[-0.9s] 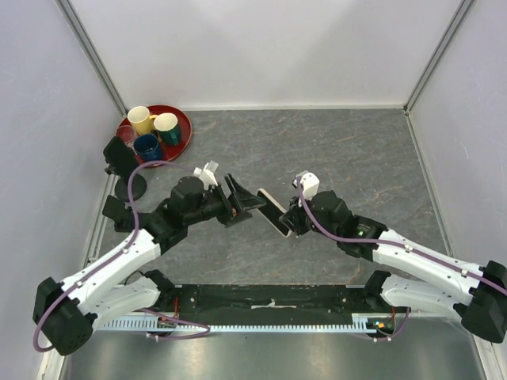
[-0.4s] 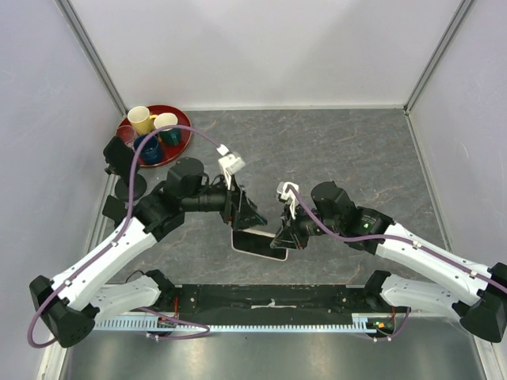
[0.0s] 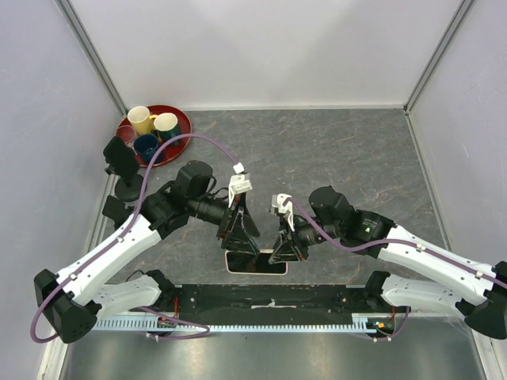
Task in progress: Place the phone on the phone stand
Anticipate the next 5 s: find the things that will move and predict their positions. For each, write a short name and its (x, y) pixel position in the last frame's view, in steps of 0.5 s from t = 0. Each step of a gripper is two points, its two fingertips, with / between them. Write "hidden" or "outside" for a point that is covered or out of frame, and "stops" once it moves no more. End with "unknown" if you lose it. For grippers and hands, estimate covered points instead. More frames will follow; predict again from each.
black phone in a pale case: (257, 262) (254, 257) (251, 238) (256, 215) (256, 204) (252, 202) (251, 205) (254, 209) stops
robot's left gripper: (260, 236)/(259, 251) (259, 254)/(259, 261) (252, 236)/(252, 237) (255, 209)/(256, 210) (254, 198)/(254, 199) (251, 196)/(251, 197) (212, 180)/(219, 183) (229, 194)/(252, 194) (240, 198)/(263, 199) (238, 194)/(262, 195) (237, 193)/(263, 194)
robot's right gripper: (269, 259)/(269, 257) (267, 253)/(267, 251) (263, 247)/(271, 224) (256, 237)/(265, 219) (249, 229)/(251, 223) (246, 223)/(246, 223) (255, 222)/(256, 222) (261, 230)/(262, 229) stops

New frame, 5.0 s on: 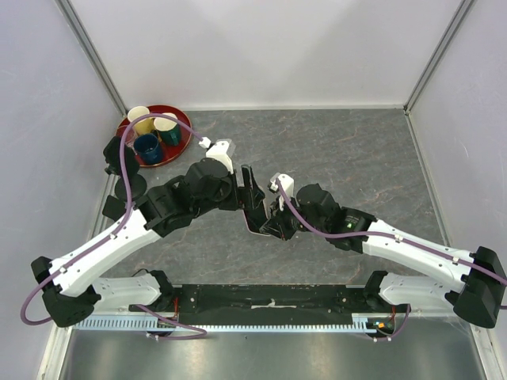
black phone in a pale case: (255, 210) (255, 210) (246, 208) (186, 209) (142, 212) (123, 213) (116, 212) stops
robot's left gripper: (238, 193)/(263, 194) (242, 192)/(265, 193) (239, 193)/(261, 193) (176, 202)/(200, 194) (116, 205)/(134, 186) (92, 213)/(103, 191) (96, 214)/(102, 192) (96, 214)/(100, 192) (96, 211)/(100, 190) stops
robot's right gripper: (262, 227)/(263, 227) (262, 228)/(263, 227) (255, 232)/(267, 216) (261, 220)/(280, 201) (265, 229)/(284, 211) (267, 229)/(285, 210) (268, 228)/(287, 210) stops

